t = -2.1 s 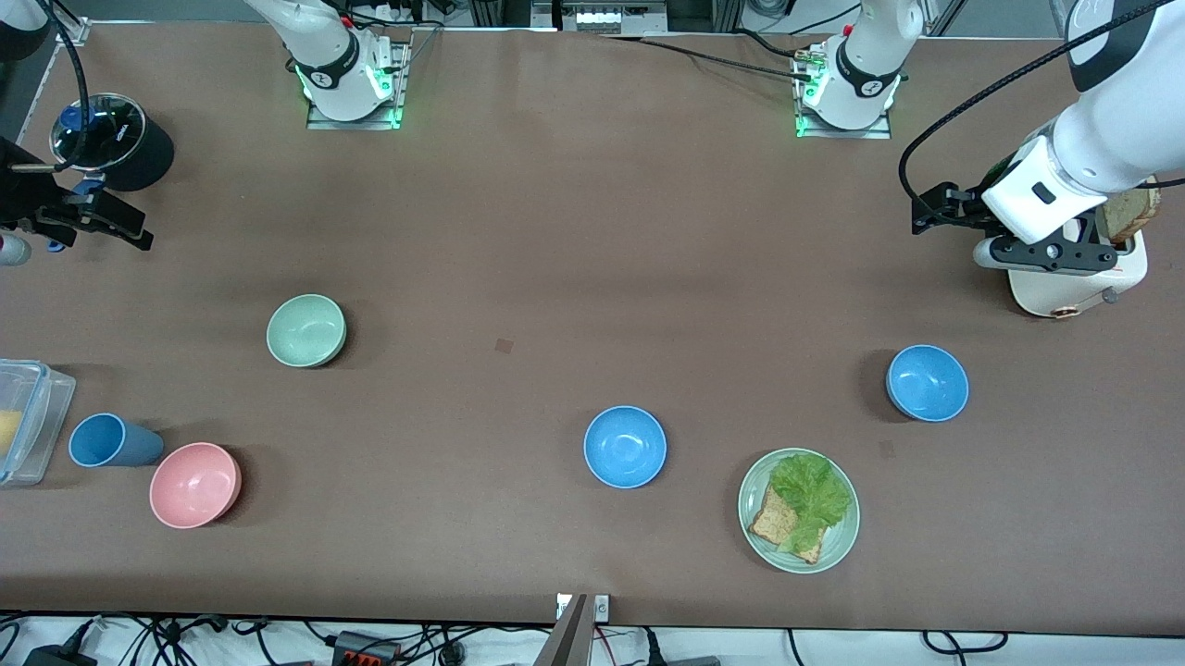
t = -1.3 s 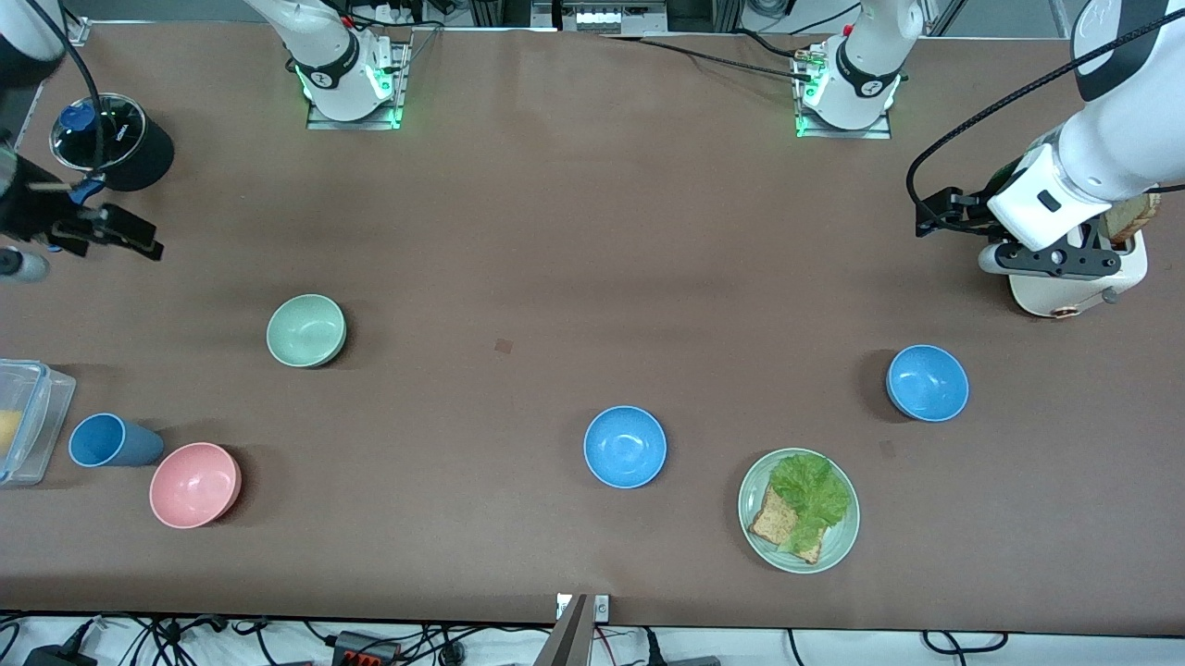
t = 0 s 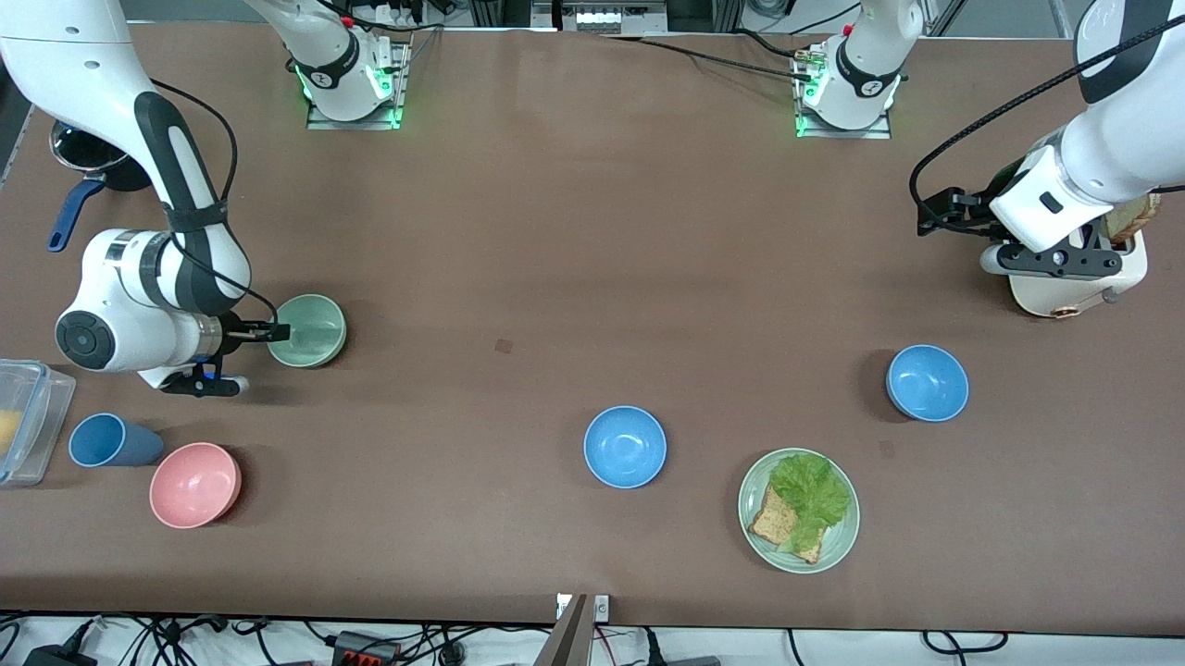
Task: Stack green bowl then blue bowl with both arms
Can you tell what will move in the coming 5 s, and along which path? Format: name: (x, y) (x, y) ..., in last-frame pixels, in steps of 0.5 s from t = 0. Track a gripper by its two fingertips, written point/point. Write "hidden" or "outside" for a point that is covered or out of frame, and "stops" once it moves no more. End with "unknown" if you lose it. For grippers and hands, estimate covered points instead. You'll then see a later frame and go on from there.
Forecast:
green bowl: (305, 331) (308, 329) (328, 320) (438, 302) (548, 271) (579, 268) stops
blue bowl: (928, 383) (928, 383) (928, 383) (928, 383) (928, 383) (928, 383) (928, 383) (923, 380) (876, 351) (800, 305) (719, 267)
robot's left gripper: (922, 229)/(988, 234) (923, 230)/(989, 234) (930, 233)/(995, 232) (953, 251)/(1015, 247) (965, 334)/(1017, 331) (950, 371)/(1001, 371) (943, 378)/(985, 380) (953, 380)/(959, 381) (936, 371)/(938, 371) (877, 320)/(880, 320) (756, 264)/(759, 264)
robot's right gripper: (245, 328)/(284, 330) (265, 324)/(280, 324) (283, 321)/(286, 321) (402, 304)/(404, 304) (511, 273)/(513, 273) (547, 266)/(549, 266) (529, 276)/(563, 275) (391, 302)/(452, 309) (282, 323)/(344, 333) (124, 332)/(191, 339) (42, 303)/(116, 309)

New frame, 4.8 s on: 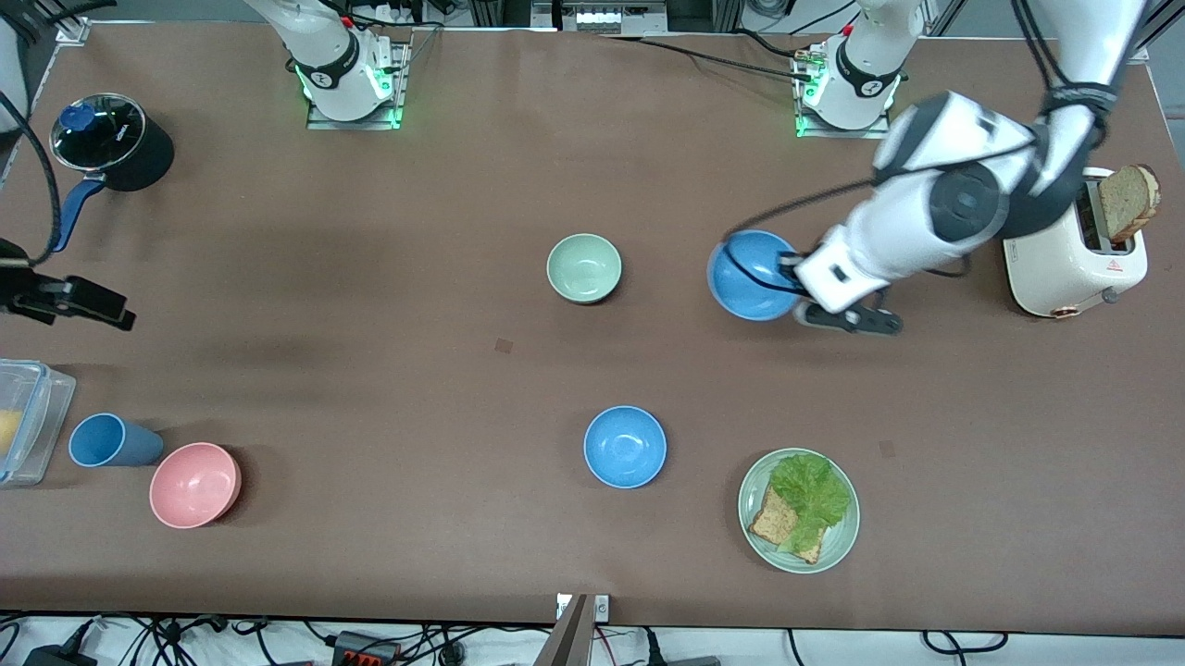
blue bowl: (754, 276) (664, 254) (595, 239) (589, 248) (584, 255) (582, 255) (583, 265) stops
robot's left gripper: (793, 279)/(795, 280) (693, 247)/(695, 247) (632, 236)/(634, 236) (625, 251)/(627, 251) (624, 255)/(627, 255) (620, 254)/(622, 254) (619, 268)/(642, 267) (670, 291)/(700, 289) (778, 327)/(820, 336) (860, 330)/(920, 351) (916, 308)/(986, 322)
robot's right gripper: (56, 316)/(128, 322) (48, 291)/(122, 296) (66, 265)/(139, 269) (75, 259)/(147, 262) (75, 260)/(147, 262) (83, 264)/(154, 265) (84, 264)/(156, 266) (81, 265)/(154, 266) (73, 265)/(147, 266) stops

